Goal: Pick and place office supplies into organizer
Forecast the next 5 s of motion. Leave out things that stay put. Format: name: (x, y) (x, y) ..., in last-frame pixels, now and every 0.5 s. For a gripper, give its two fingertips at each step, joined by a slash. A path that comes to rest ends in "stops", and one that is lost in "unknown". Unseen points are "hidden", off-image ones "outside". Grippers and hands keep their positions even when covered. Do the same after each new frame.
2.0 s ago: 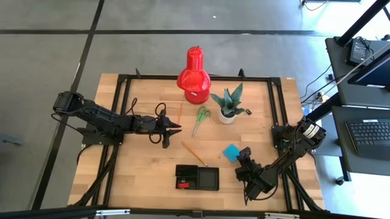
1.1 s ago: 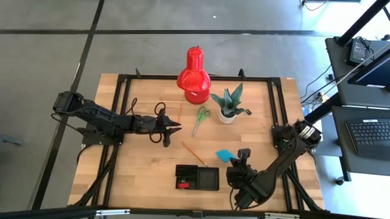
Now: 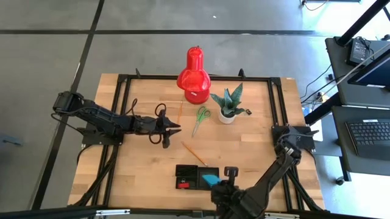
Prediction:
robot's right gripper: (219, 183)/(219, 183) (215, 181)/(215, 181) (213, 178)/(213, 178) (213, 177)/(213, 177) (213, 179)/(213, 179) (213, 183)/(213, 180) (213, 184)/(213, 179) (213, 166)/(213, 162) (232, 130)/(233, 127) (250, 123)/(252, 121) (246, 129)/(251, 123)

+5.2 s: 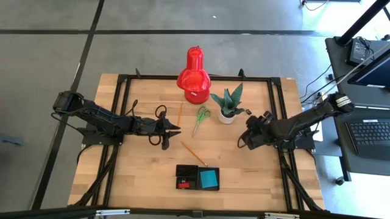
black binder clip: (248, 112) hidden hidden hidden hidden hidden hidden hidden (211, 158) (200, 171) hidden
robot's right gripper: (247, 126)/(253, 121) (246, 119)/(251, 113) (247, 116)/(252, 110) (244, 116)/(248, 110) (246, 113)/(248, 110) (248, 111)/(248, 111) (248, 116)/(248, 116) (242, 131)/(242, 131) (209, 158)/(209, 158) (197, 182)/(197, 181) (190, 183)/(190, 183)

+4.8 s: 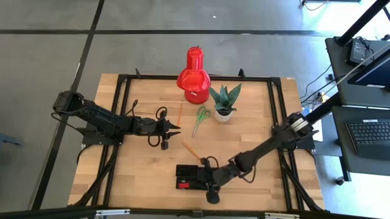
robot's left gripper: (181, 129)/(181, 132) (181, 129)/(181, 132) (181, 129)/(181, 132) (181, 129)/(181, 132) (181, 129)/(181, 132) (181, 129)/(181, 132) (181, 129)/(181, 132) (182, 126)/(183, 129) (187, 111)/(188, 114) (198, 113)/(199, 116) (202, 109)/(203, 111)
robot's right gripper: (192, 186)/(192, 186) (190, 183)/(190, 183) (191, 183)/(191, 182) (191, 184)/(191, 180) (194, 187)/(193, 182) (210, 169)/(209, 164) (216, 144)/(216, 140) (218, 136)/(219, 132) (218, 136)/(219, 132) (218, 132)/(219, 128) (218, 132)/(219, 128)

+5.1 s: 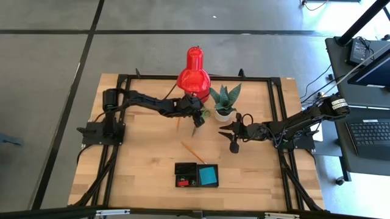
green-handled scissors: (200, 120) (201, 120) (202, 124) (204, 135) (207, 143) (208, 147) stops
robot's left gripper: (202, 108)/(203, 111) (200, 108)/(202, 110) (201, 113)/(202, 116) (203, 127)/(204, 130) (207, 137)/(206, 140) (208, 139)/(207, 142) (208, 136)/(207, 140) (199, 134)/(198, 137) (186, 127)/(185, 131) (179, 120)/(179, 123) (176, 122)/(177, 125)
robot's right gripper: (218, 132)/(219, 128) (218, 132)/(219, 128) (218, 132)/(219, 128) (218, 133)/(219, 129) (219, 139)/(219, 135) (221, 140)/(222, 136) (219, 137)/(219, 133) (216, 135)/(215, 131) (215, 137)/(214, 127) (214, 138)/(209, 127) (213, 139)/(204, 132)

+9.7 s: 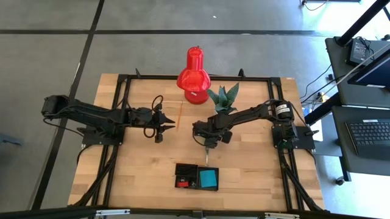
green-handled scissors: (208, 145) (206, 144) (203, 141) (202, 139) stops
robot's right gripper: (214, 137)/(208, 134) (214, 138)/(211, 136) (212, 136)/(211, 134) (209, 130)/(209, 130) (211, 130)/(210, 129) (210, 130)/(207, 127) (214, 138)/(209, 133) (209, 134)/(204, 128) stops

